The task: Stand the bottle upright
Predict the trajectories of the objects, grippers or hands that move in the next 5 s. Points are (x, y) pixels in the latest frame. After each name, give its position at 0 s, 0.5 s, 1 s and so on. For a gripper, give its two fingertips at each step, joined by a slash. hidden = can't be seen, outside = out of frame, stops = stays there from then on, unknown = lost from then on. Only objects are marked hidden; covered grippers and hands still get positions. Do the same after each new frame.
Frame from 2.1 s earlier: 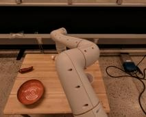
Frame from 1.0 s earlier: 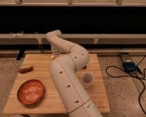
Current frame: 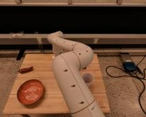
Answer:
small clear bottle with white cap: (60, 58) (60, 59) (61, 60) (61, 60) (61, 60) (60, 60) (60, 61) (60, 63) (60, 63) (60, 63) hidden
robot's right gripper: (63, 66)/(55, 59) (63, 67)/(55, 59) (62, 68)/(53, 61) (65, 67)/(57, 59) (64, 65)/(57, 57) (62, 65)/(54, 58) (61, 67)/(53, 61) (64, 70)/(55, 63) (63, 69)/(54, 61) (61, 67)/(51, 60) (59, 66)/(49, 60)

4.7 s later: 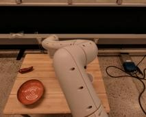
robot's right gripper: (60, 67)/(50, 60) (58, 66)/(48, 61) (57, 67)/(47, 62) (58, 68)/(48, 63) (59, 68)/(49, 63) (57, 67)/(51, 64) (55, 65)/(54, 65) (55, 63)/(54, 63) (56, 62)/(56, 61) (58, 60)/(57, 59) (58, 59)/(57, 58)

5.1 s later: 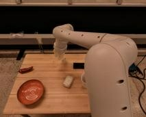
small clear bottle with white cap: (61, 58) (60, 59) (61, 60) (61, 60) (63, 61) (67, 62) (69, 63) (70, 63) stops
robot's right gripper: (58, 59)/(57, 58) (58, 61)/(57, 60) (59, 61)/(58, 61) (59, 61)/(58, 61) (61, 62)/(60, 61) (64, 63)/(63, 63) (66, 63)/(65, 63) (67, 62)/(66, 62) (68, 62)/(67, 61) (71, 64)/(64, 59) (73, 64)/(63, 58)

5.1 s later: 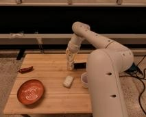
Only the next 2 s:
robot's right gripper: (72, 64)/(63, 58) (73, 63)/(63, 57) (73, 63)/(63, 57) (74, 61)/(65, 55) (77, 58)/(67, 51)

